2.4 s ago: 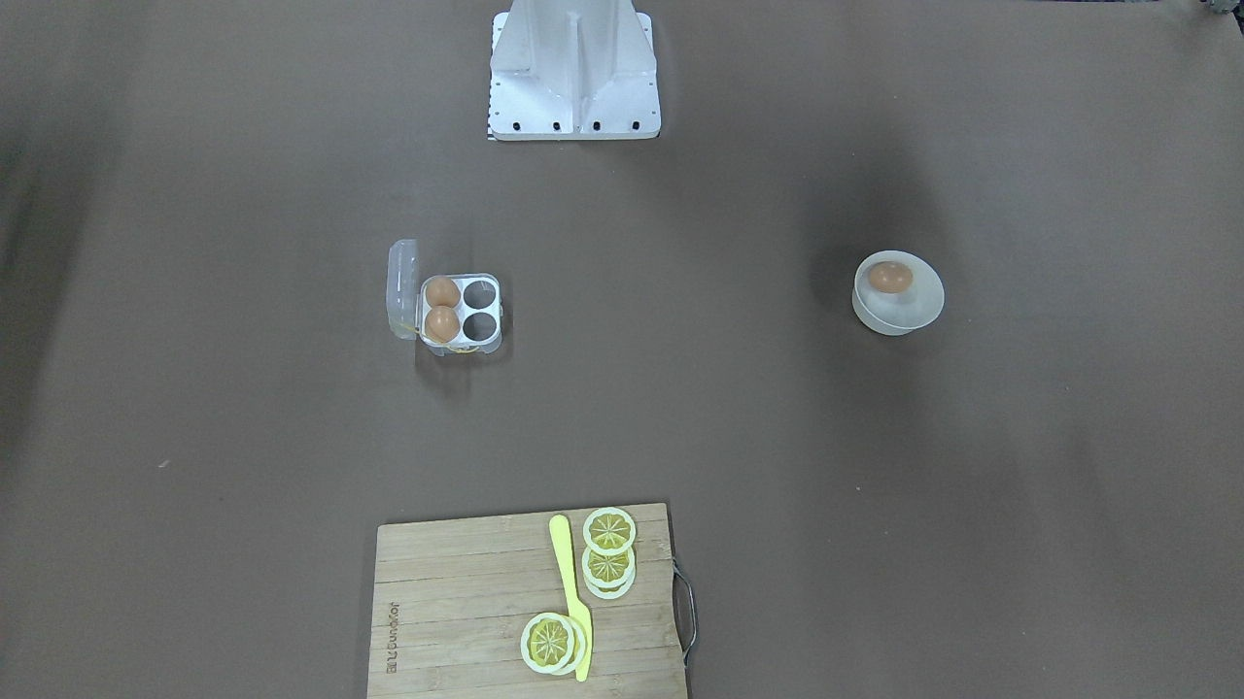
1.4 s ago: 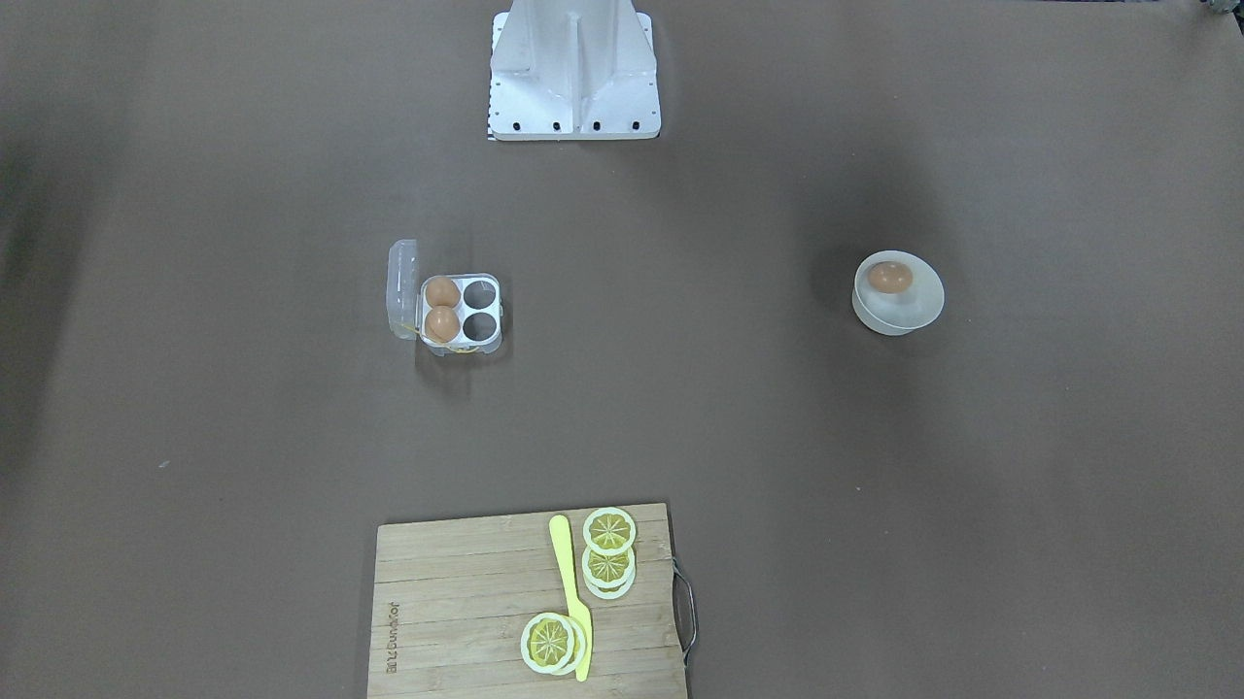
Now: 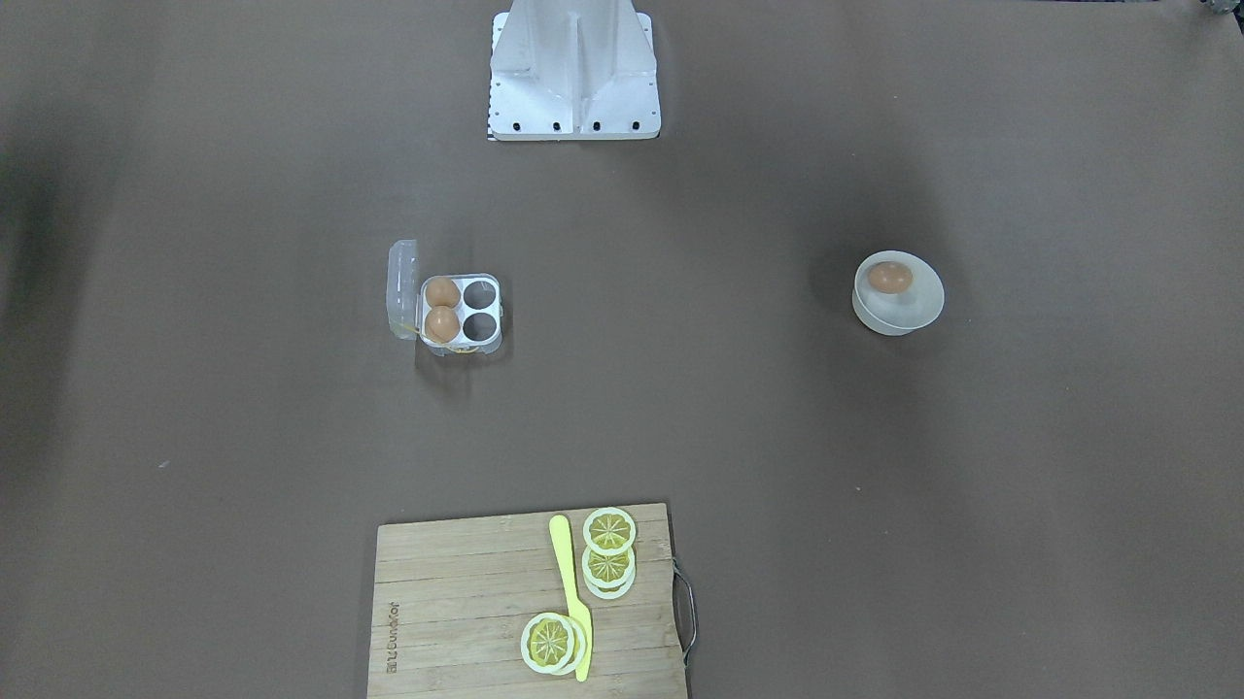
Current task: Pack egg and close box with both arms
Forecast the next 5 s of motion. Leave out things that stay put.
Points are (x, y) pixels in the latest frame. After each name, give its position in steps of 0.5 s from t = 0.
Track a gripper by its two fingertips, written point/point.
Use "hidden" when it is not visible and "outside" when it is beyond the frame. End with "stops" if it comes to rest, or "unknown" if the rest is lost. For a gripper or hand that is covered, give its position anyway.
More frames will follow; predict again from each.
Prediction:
robot's left gripper: outside outside/(1183, 289) (1122, 340)/(1052, 289) (994, 333)/(943, 278) (941, 325)/(902, 276) (931, 310)/(896, 263) (916, 304)/(887, 262) (913, 304)/(884, 263) (909, 306)/(881, 265) (906, 305)/(881, 267) (899, 300)/(882, 274)
robot's right gripper: outside outside (86, 362)/(4, 401) (168, 359)/(89, 400) (181, 362)/(101, 402) stops

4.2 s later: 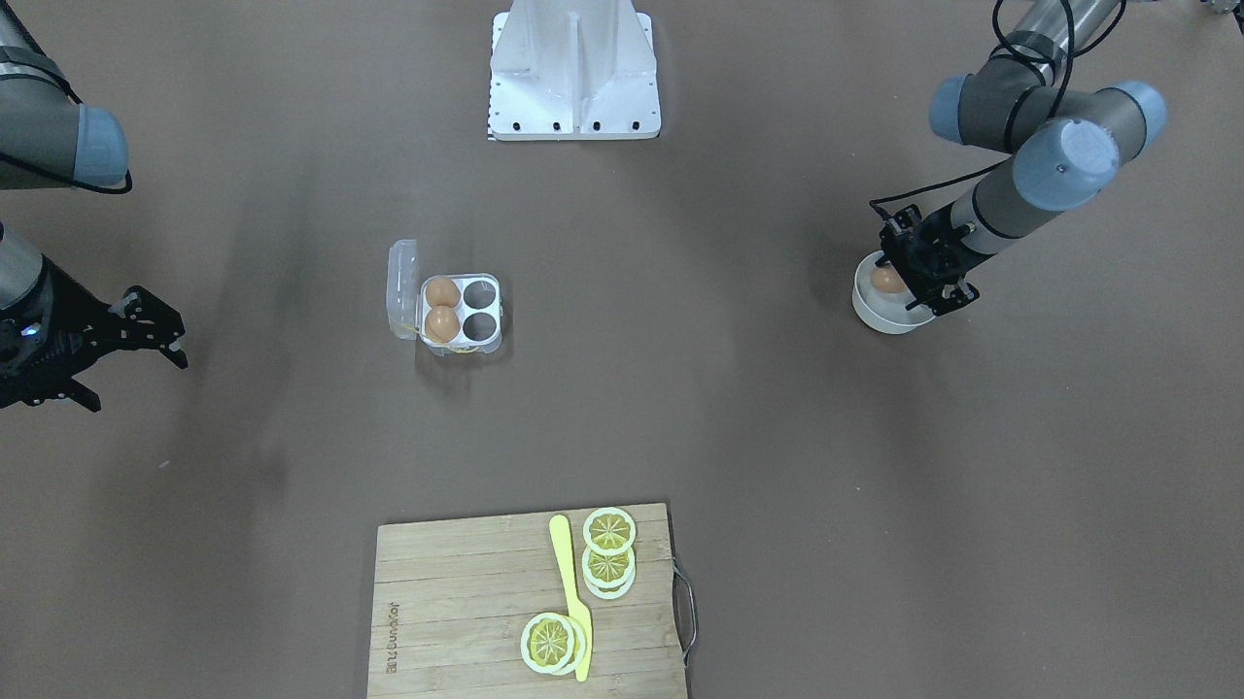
brown egg: (890, 278) (893, 283) (896, 285) (897, 283) (793, 273) (690, 263) (584, 244) (496, 213) (488, 229) (480, 245) (474, 259)
robot's left gripper: (908, 306)/(881, 265) (903, 303)/(881, 271) (897, 298)/(880, 272) (903, 300)/(885, 273) (886, 299)/(866, 271) (749, 310)/(729, 281) (575, 249)/(558, 218) (500, 229)/(484, 195) (492, 232)/(481, 199) (485, 254)/(471, 222) (481, 277)/(465, 246)

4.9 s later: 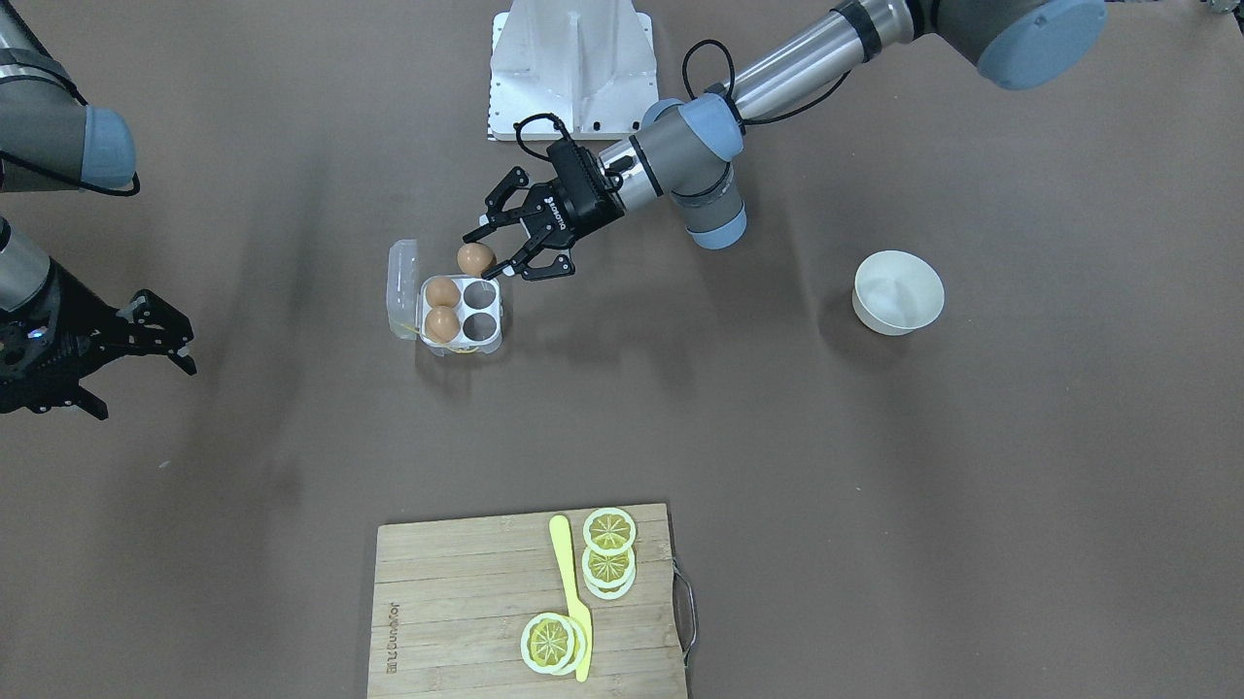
brown egg: (474, 258) (472, 264) (470, 270) (468, 276) (463, 281) (465, 285) (471, 288) stops
robot's left gripper: (481, 274)/(466, 243) (483, 289)/(466, 259) (478, 295)/(461, 265) (476, 290)/(460, 261) (470, 294)/(452, 265) (472, 298)/(454, 269) (473, 296)/(454, 268) (471, 292)/(451, 262) (475, 295)/(449, 254) (471, 291)/(441, 244) (470, 289)/(435, 241)

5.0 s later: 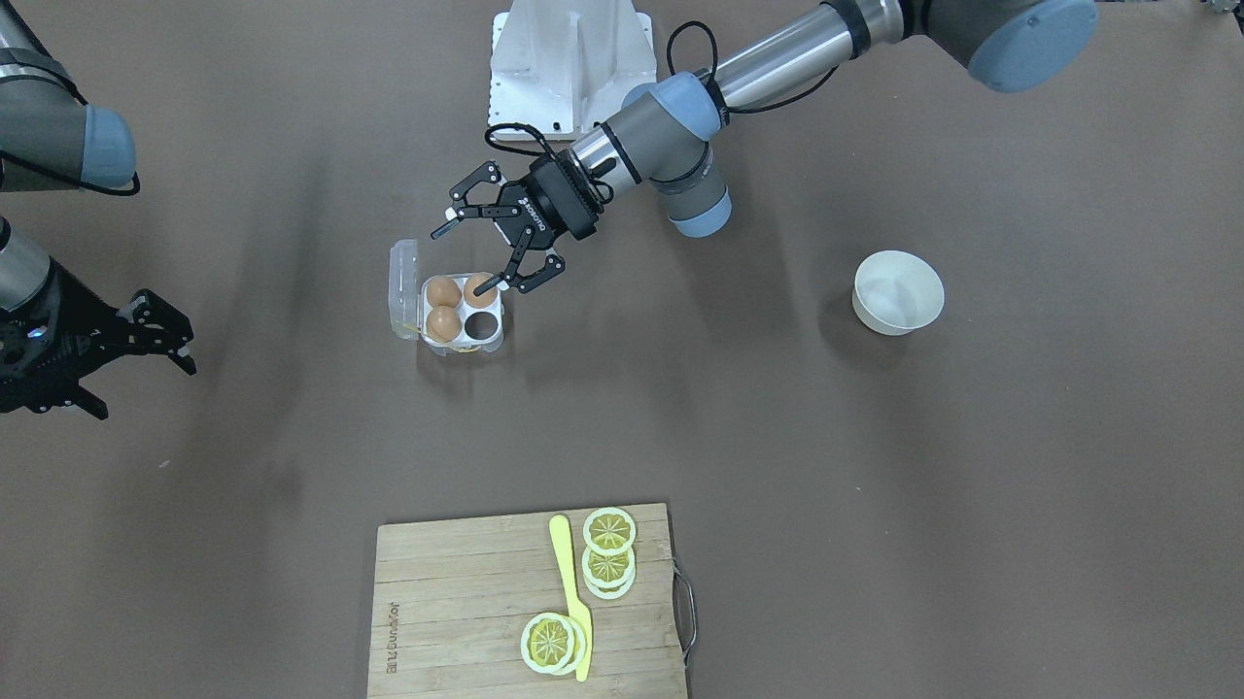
robot's left gripper: (470, 289)/(434, 240) (502, 278)/(452, 222) (568, 279)/(514, 242) (565, 302)/(559, 300) (549, 327)/(549, 327) (524, 331)/(524, 331) (512, 314)/(512, 314) stops
robot's right gripper: (192, 372)/(110, 412) (222, 351)/(142, 390) (298, 306)/(229, 343) (351, 279)/(313, 309) (374, 267)/(354, 287) (373, 268)/(362, 280) (370, 270)/(361, 280) (358, 280)/(358, 280) (374, 273)/(374, 273) (397, 268)/(397, 268) (435, 257)/(435, 257)

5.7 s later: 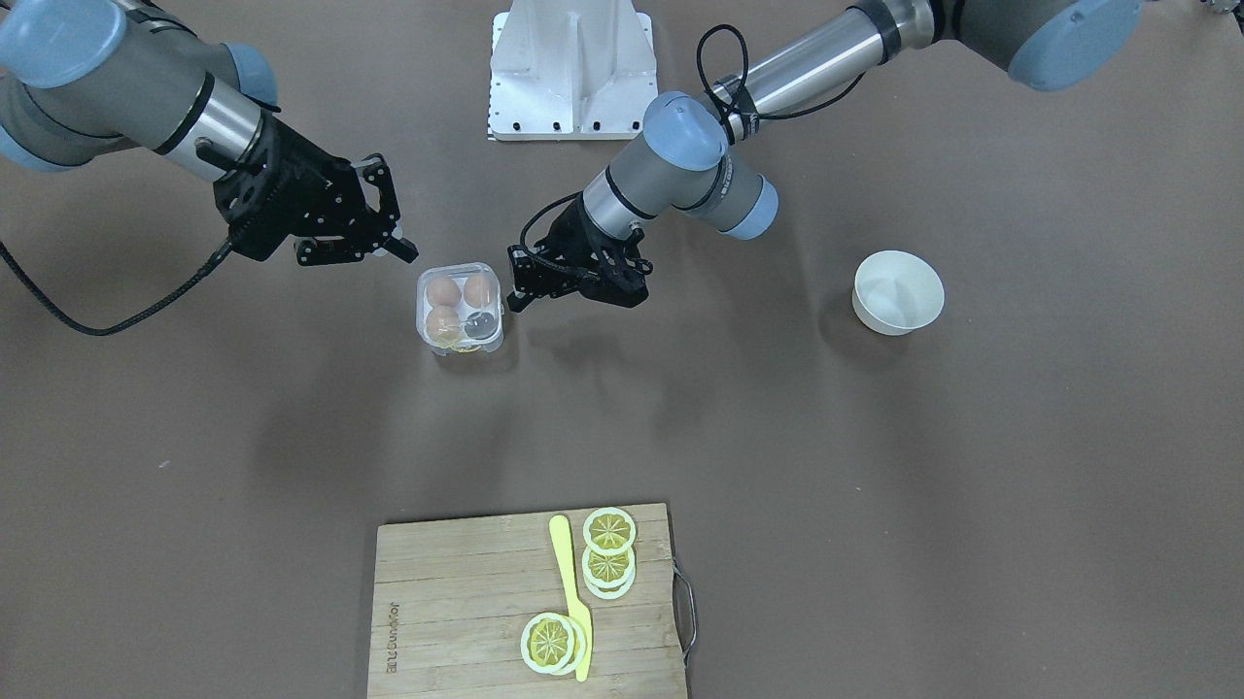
robot's left gripper: (512, 306)/(512, 306) (568, 308)/(567, 308) (680, 284)/(630, 275) (897, 266)/(815, 259) (1172, 287)/(1084, 276) outside outside outside outside outside outside
robot's right gripper: (417, 259)/(417, 259) (346, 304)/(344, 306) (254, 355)/(195, 372) (110, 395)/(8, 414) outside outside outside stops

